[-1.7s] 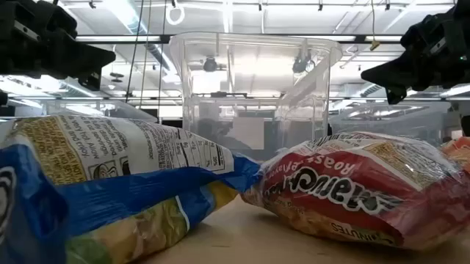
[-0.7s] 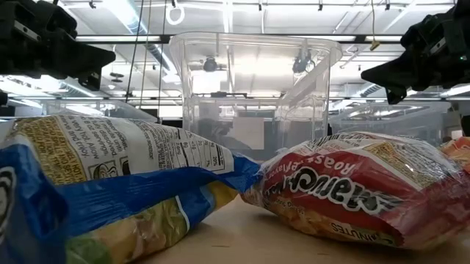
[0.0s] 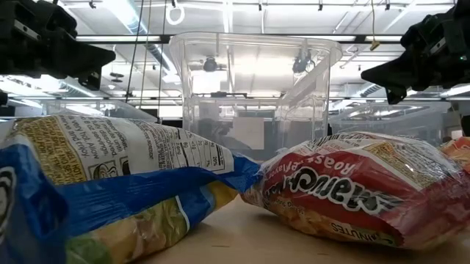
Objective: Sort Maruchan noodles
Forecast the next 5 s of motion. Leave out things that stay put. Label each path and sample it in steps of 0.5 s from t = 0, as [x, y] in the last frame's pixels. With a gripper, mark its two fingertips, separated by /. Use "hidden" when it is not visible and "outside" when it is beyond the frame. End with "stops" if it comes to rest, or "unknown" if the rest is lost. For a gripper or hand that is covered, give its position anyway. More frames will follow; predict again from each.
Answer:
robot's left gripper: [115, 57]/[114, 56] [113, 45]/[113, 45] [89, 45]/[89, 45] [51, 58]/[51, 58] [49, 132]/[47, 133] [14, 150]/[8, 153] [44, 137]/[41, 150] [39, 151]/[38, 169] [29, 157]/[21, 175] [27, 161]/[15, 181] [14, 148]/[14, 149]

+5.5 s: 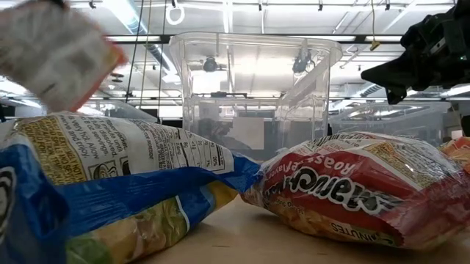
orange ramen packet with white label: [59, 56] [213, 1] [262, 62] [261, 98] [244, 107] [235, 115] [226, 133] [220, 143] stops
robot's left gripper: [64, 12]/[64, 12] outside [252, 25]/[252, 25] [253, 62]/[253, 62] [236, 71]/[236, 71] [230, 76]/[230, 76] [222, 100]/[222, 100] [210, 105]/[208, 105] [213, 109]/[211, 110] [216, 96]/[213, 96] [246, 36]/[241, 27]
robot's right gripper: [361, 76]/[360, 77] [358, 62]/[357, 62] [361, 38]/[360, 39] [318, 32]/[317, 34] [265, 60]/[263, 64] [263, 67]/[260, 71] [297, 62]/[293, 67] [318, 60]/[312, 66] [343, 68]/[334, 75] [418, 75]/[394, 87] outside

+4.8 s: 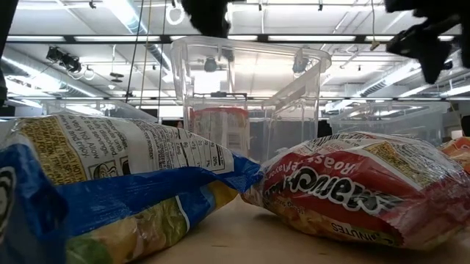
orange ramen packet with white label: [464, 155] [464, 155] [464, 155] [461, 150] [443, 114] [328, 2] [253, 53] [234, 125] [227, 139] [225, 145] [225, 146]
robot's left gripper: [232, 60]/[229, 56] [243, 6]/outside outside outside [120, 10]/outside [107, 73]/[103, 74] [151, 97]/[151, 100] [155, 87]/[152, 88] [82, 64]/[67, 56] outside outside
robot's right gripper: outside/[440, 82] outside outside outside outside outside [257, 22]/[257, 22] [236, 93]/[236, 93] [221, 108]/[222, 109] [224, 106]/[227, 106] [240, 42]/[242, 44]

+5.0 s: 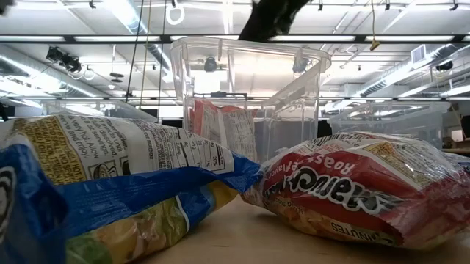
robot's left gripper: outside [15, 121]/outside [75, 103]/[63, 100] [81, 101]/[65, 96] [83, 95]/[56, 93] outside outside outside outside outside outside
robot's right gripper: [240, 42]/[242, 44] outside outside outside outside outside outside outside outside outside outside

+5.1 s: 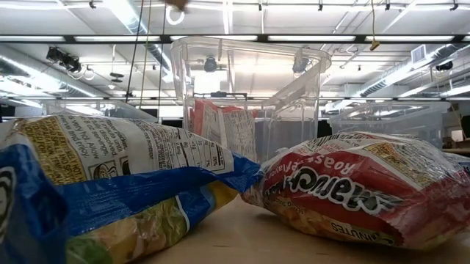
orange and yellow Maruchan packet: [176, 1] [246, 11] [253, 62] [245, 106] [241, 133] [239, 137] [238, 131] [229, 136] [219, 142] [218, 136] [228, 121]
clear plastic bin: [250, 116] [250, 116] [250, 116] [250, 116] [242, 116] [229, 115] [228, 115] [224, 116] [220, 117] stops
robot's left gripper: outside outside [272, 37]/[272, 36] [262, 84]/[262, 83] [247, 112]/[247, 112] [233, 118]/[233, 118] [252, 63]/[252, 63] [222, 121]/[222, 121] [223, 122]/[220, 123] [212, 125]/[212, 125] [220, 87]/[220, 87]
robot's right gripper: outside outside outside outside [305, 25]/[294, 30] [305, 28]/[294, 32] [302, 29]/[294, 34] [302, 32]/[295, 37] [303, 32]/[295, 37] [305, 36]/[297, 41] [308, 40]/[300, 46]

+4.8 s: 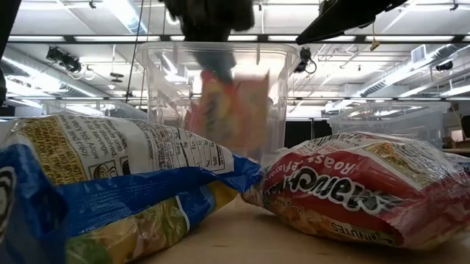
orange and yellow Maruchan packet: [231, 117] [222, 129] [220, 128] [223, 146] [224, 160] [224, 160] [224, 160] [224, 160] [223, 160] [217, 161] [213, 161]
robot's left gripper: [228, 85]/[228, 85] [215, 102]/[215, 102] [220, 98]/[220, 98] [216, 62]/[216, 62] [213, 51]/[212, 49] [227, 113]/[228, 105] [226, 123]/[222, 115] [230, 136]/[216, 130] [233, 130]/[209, 121] [227, 150]/[209, 147] [230, 131]/[209, 124]
robot's right gripper: [307, 38]/[298, 43] [311, 44]/[303, 50] [308, 38]/[299, 44] [265, 29]/[260, 29] [251, 27]/[248, 32] [283, 21]/[284, 34] [293, 31]/[294, 42] [300, 30]/[301, 45] [308, 36]/[309, 51] [310, 38]/[312, 54] [310, 39]/[312, 55]

